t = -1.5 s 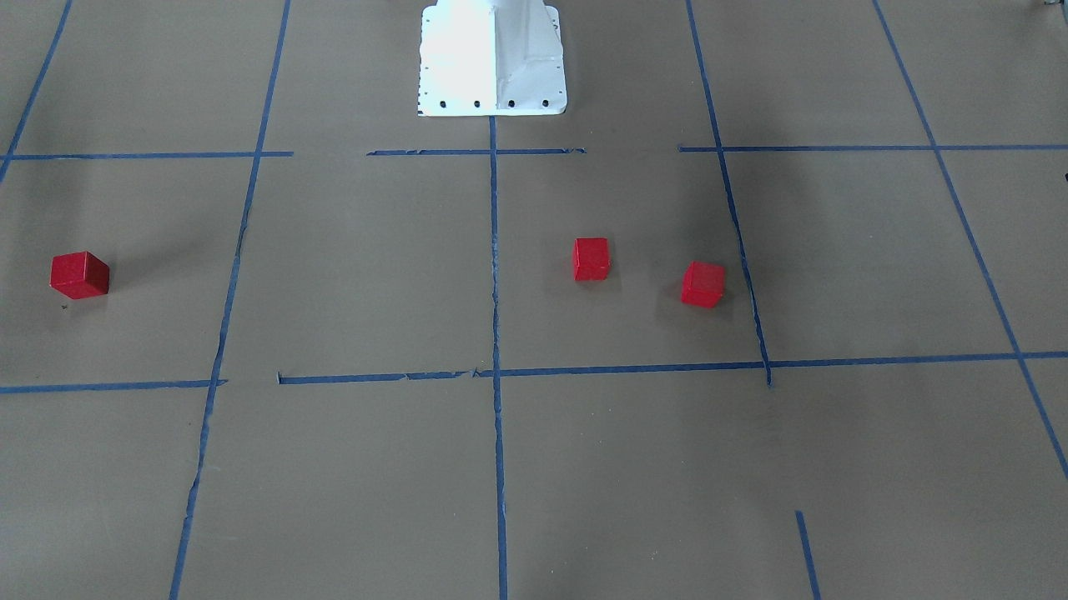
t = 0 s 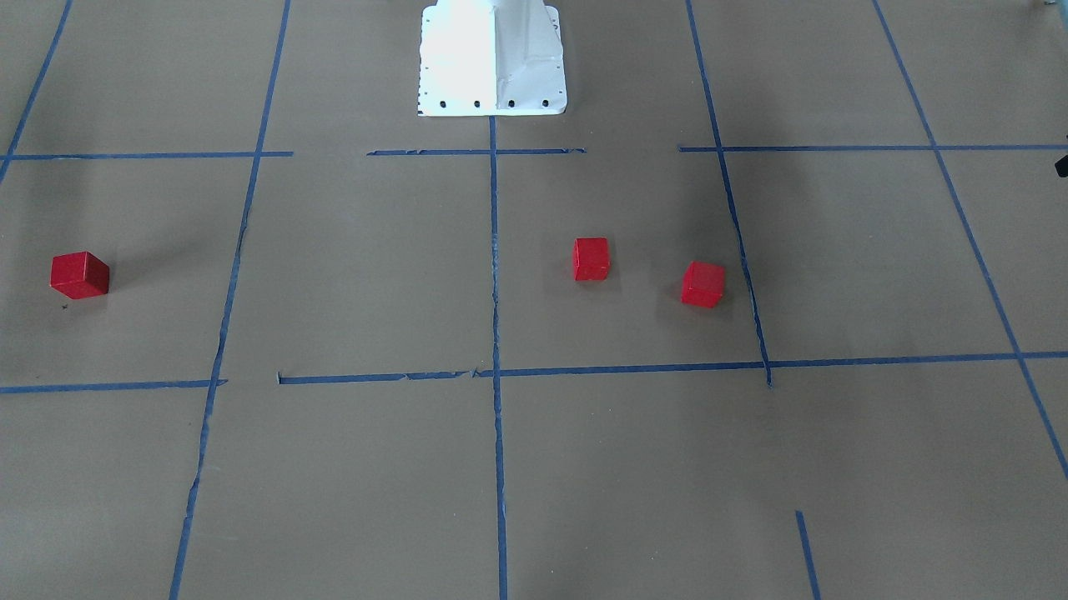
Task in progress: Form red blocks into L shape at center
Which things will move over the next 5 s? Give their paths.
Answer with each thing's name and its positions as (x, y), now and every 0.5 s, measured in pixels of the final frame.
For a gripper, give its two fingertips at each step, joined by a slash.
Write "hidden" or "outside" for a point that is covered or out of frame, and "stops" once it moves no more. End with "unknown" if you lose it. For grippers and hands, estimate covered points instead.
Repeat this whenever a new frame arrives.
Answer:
red cube: (80, 275) (80, 275) (80, 275) (80, 275) (80, 275) (80, 275) (91, 273) (126, 268) (162, 262) (250, 251) (371, 237)
robot's right gripper: outside outside outside (59, 241)/outside (85, 264)/(17, 278) (99, 267)/(32, 281) (100, 269)/(35, 282) (101, 276)/(47, 287) (155, 268)/(117, 279) (302, 234)/(267, 243) (415, 216)/(379, 221)

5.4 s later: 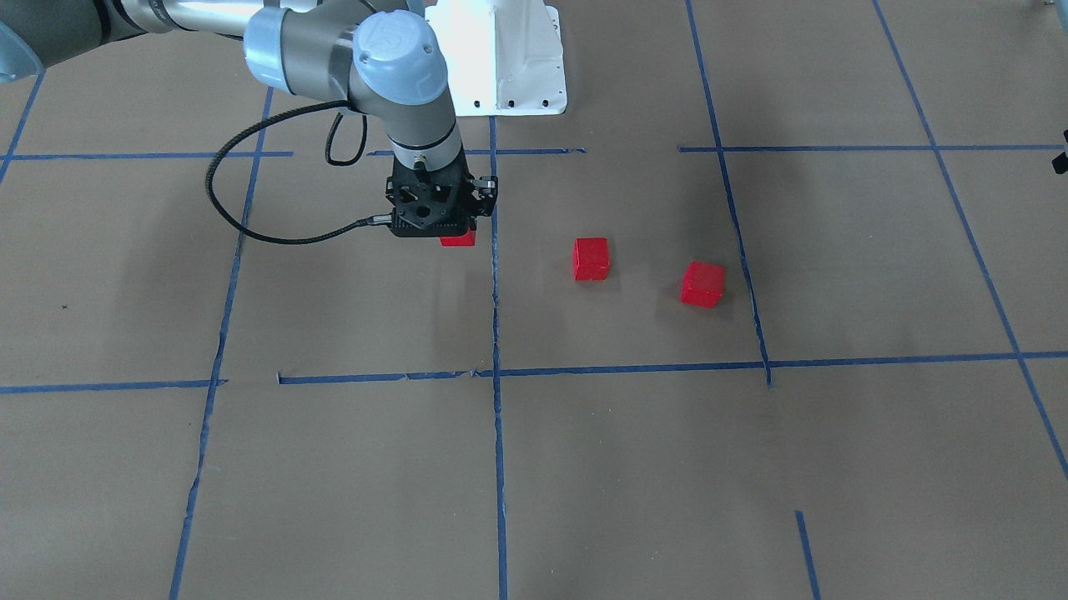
red cube: (459, 227) (479, 233) (493, 238) stops
robot's left gripper: outside/(1057, 167) outside/(1057, 167) outside/(1057, 167) outside/(1056, 167) outside/(1046, 168) (1024, 206)/(964, 194) (846, 232)/(790, 219) (688, 239)/(634, 232) (640, 246)/(585, 246) (631, 258)/(578, 262) (619, 260)/(575, 262)
robot's right gripper: (474, 229)/(439, 230) (509, 245)/(475, 243) (512, 247)/(479, 246) (512, 249)/(476, 248) (527, 242)/(469, 241) (470, 217)/(407, 221) (370, 204)/(306, 206) (313, 220)/(249, 217) (301, 221)/(237, 216) (289, 215)/(225, 209) (289, 214)/(226, 208)

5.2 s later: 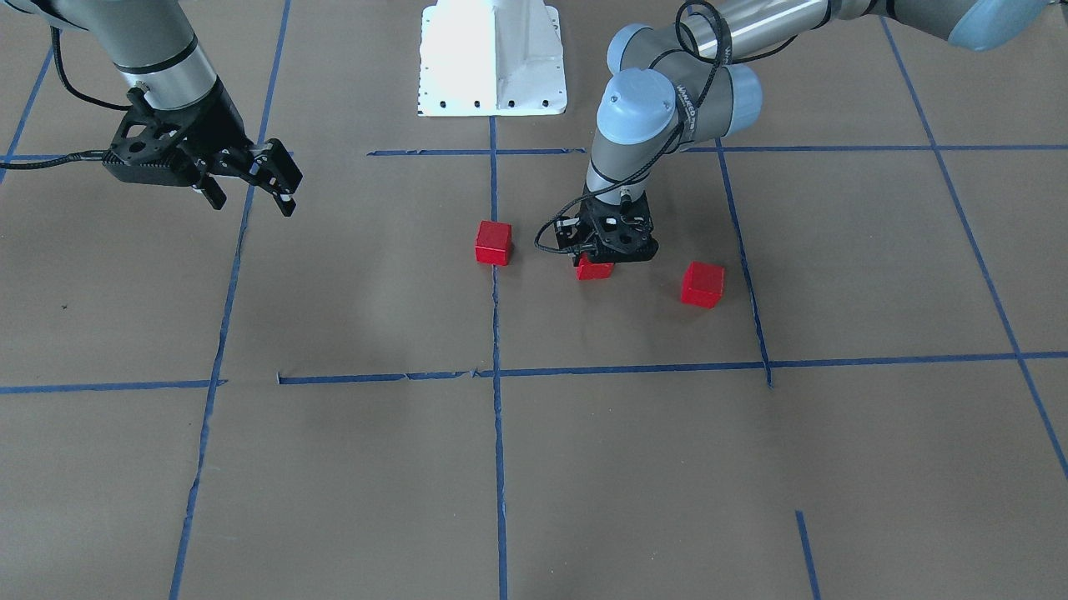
red cube: (594, 258) (559, 272) (529, 279) (508, 280) (499, 274) (496, 270) stops
robot's left gripper: (612, 259)/(574, 261) (579, 266)/(546, 267) (541, 286)/(507, 288) (523, 280)/(490, 282) (513, 274)/(480, 276) (509, 269)/(477, 270) (511, 268)/(478, 269) (513, 266)/(480, 268) (517, 267)/(483, 269) (523, 259)/(466, 261) (571, 261)/(509, 264)

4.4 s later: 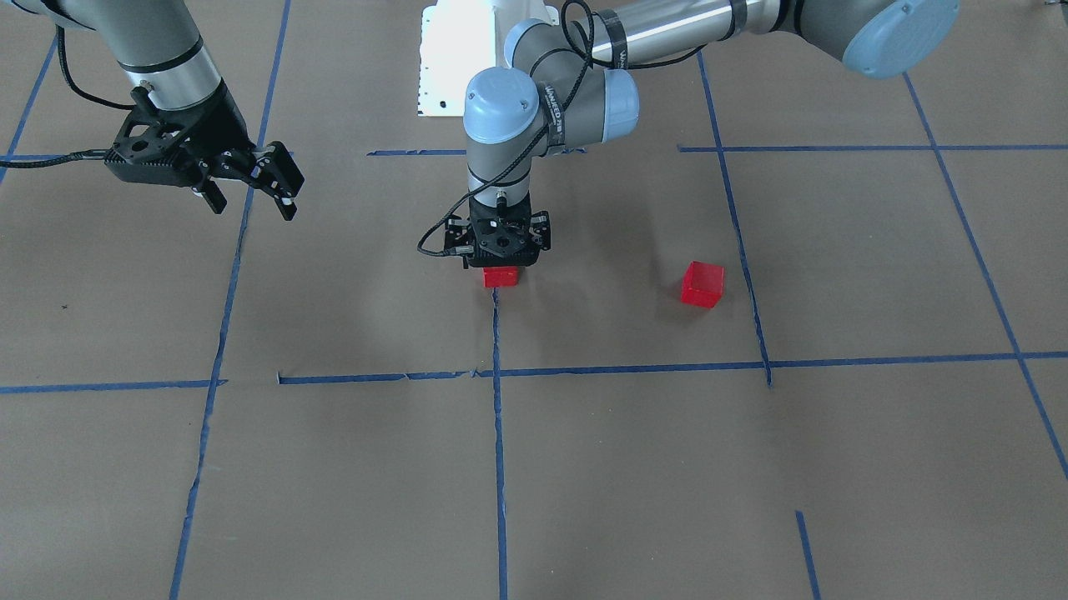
red cube: (703, 285) (703, 285) (703, 285) (703, 285) (703, 285) (703, 285) (701, 285) (696, 286) (691, 287) (653, 277) (615, 265)
robot's left gripper: (524, 262)/(470, 264) (542, 257)/(482, 259) (658, 281)/(595, 277) (730, 274)/(671, 264) (740, 275)/(682, 268) (741, 281)/(683, 275) (736, 290)/(681, 284) (727, 288)/(674, 281) (706, 288)/(674, 283) (678, 283)/(646, 288) (619, 253)/(597, 272)

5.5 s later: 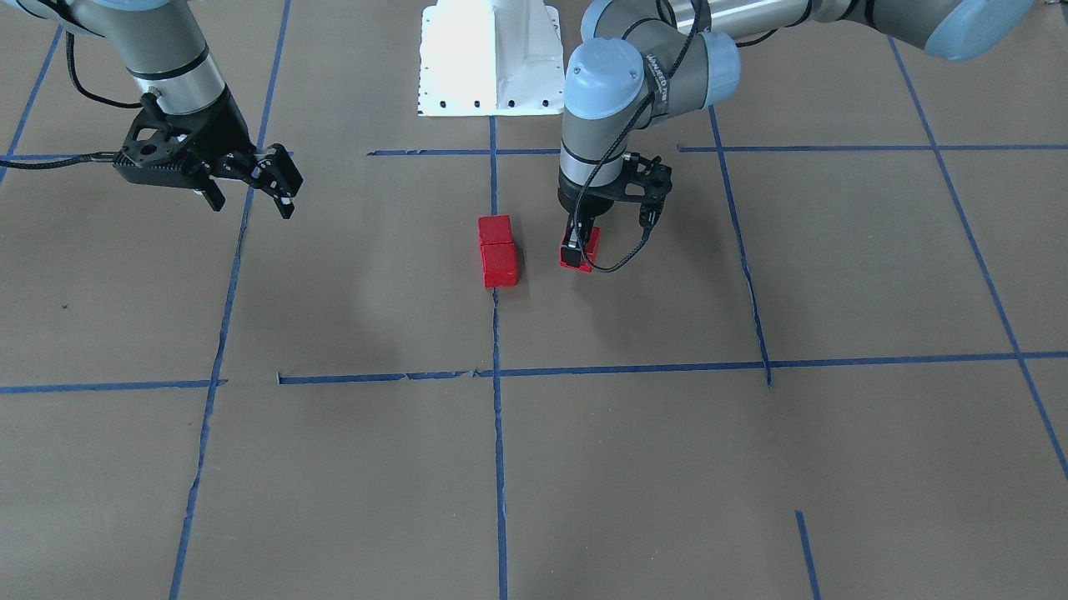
red cube: (579, 248) (565, 252) (552, 256) (541, 259) (537, 259) stops
robot's left gripper: (583, 236)/(575, 263) (559, 241)/(561, 270) (546, 245)/(550, 273) (538, 248)/(542, 276) (529, 250)/(534, 277) (527, 248)/(532, 276) (524, 248)/(529, 277) (522, 236)/(528, 283) (523, 226)/(526, 276) (576, 204)/(565, 253) (702, 205)/(672, 241)
robot's right gripper: (289, 217)/(225, 210) (290, 217)/(227, 210) (292, 217)/(228, 211) (294, 216)/(231, 210) (296, 216)/(232, 210) (296, 216)/(232, 210) (296, 216)/(233, 210) (296, 216)/(233, 210) (296, 214)/(233, 208) (262, 219)/(197, 212) (170, 251)/(102, 243)

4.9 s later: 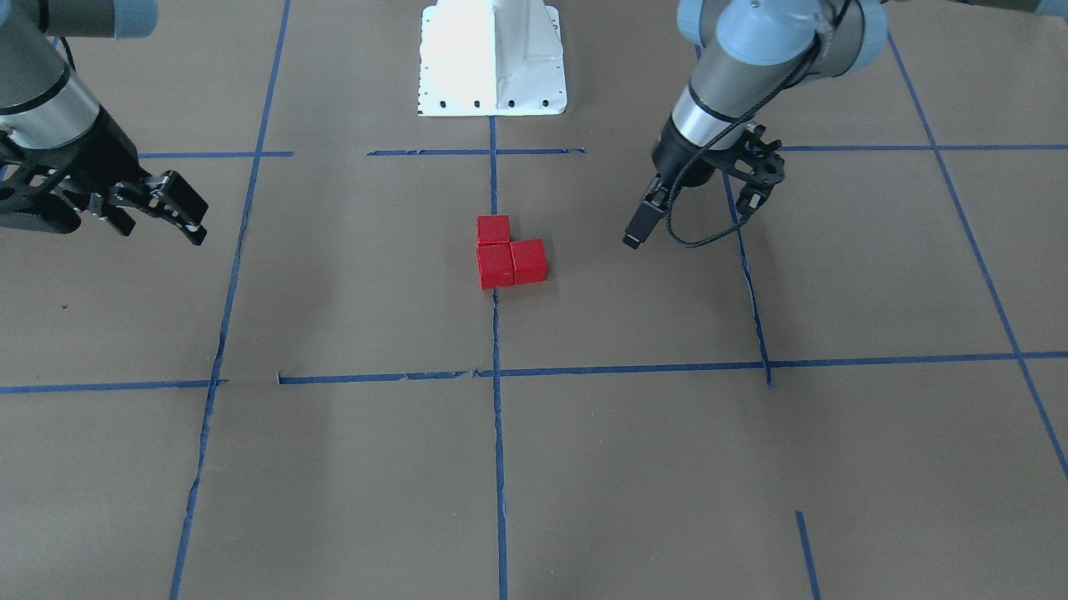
robot's left gripper: (659, 204)/(633, 244) (817, 209)/(776, 235) (990, 239)/(931, 237) outside/(1063, 230) outside outside outside outside outside stops
robot's right gripper: (200, 240)/(133, 232) (92, 274)/(21, 269) outside outside outside outside outside outside outside outside outside

